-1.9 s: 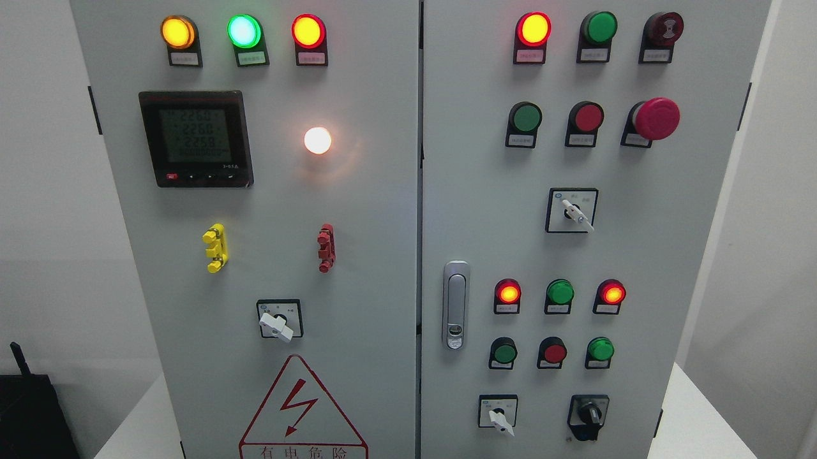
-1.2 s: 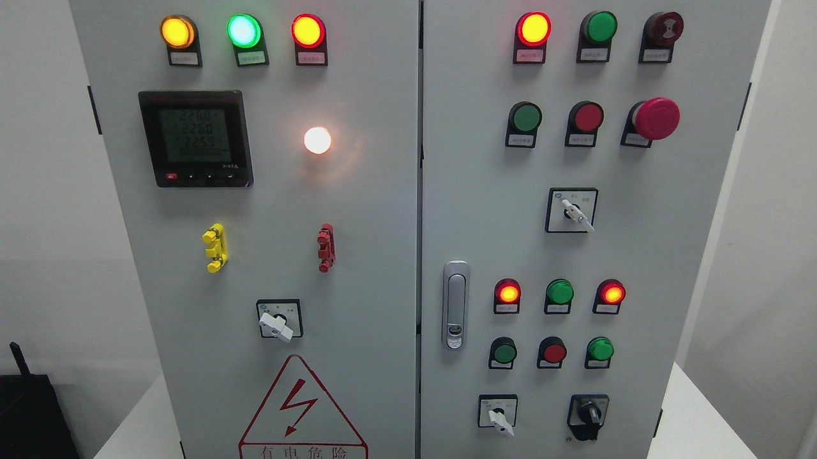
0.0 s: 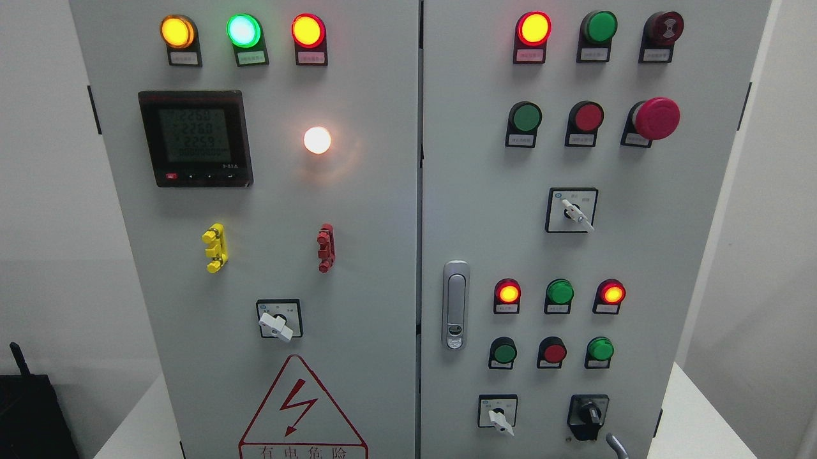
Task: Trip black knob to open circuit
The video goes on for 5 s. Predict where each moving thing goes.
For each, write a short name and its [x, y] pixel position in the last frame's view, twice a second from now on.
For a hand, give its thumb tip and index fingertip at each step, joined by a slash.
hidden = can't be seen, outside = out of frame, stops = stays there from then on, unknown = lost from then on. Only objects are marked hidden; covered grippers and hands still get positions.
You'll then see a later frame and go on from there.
robot hand: [605, 458]/[609, 437] [603, 458]/[606, 437] [598, 458]/[602, 434] [595, 458]/[599, 432] [593, 458]/[597, 431] [591, 458]/[595, 432] [590, 458]/[593, 433] stops

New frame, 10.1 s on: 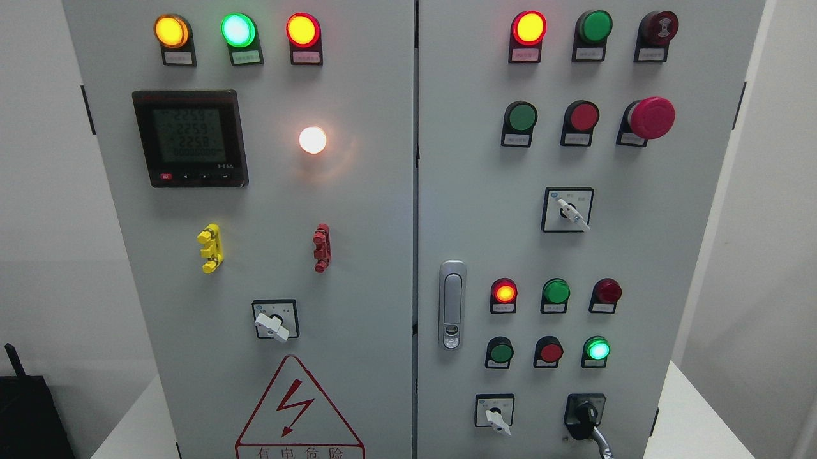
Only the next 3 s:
robot hand: [591, 458]/[595, 431] [595, 458]/[599, 430] [601, 458]/[601, 428] [606, 458]/[608, 432] [614, 458]/[617, 451] outside outside

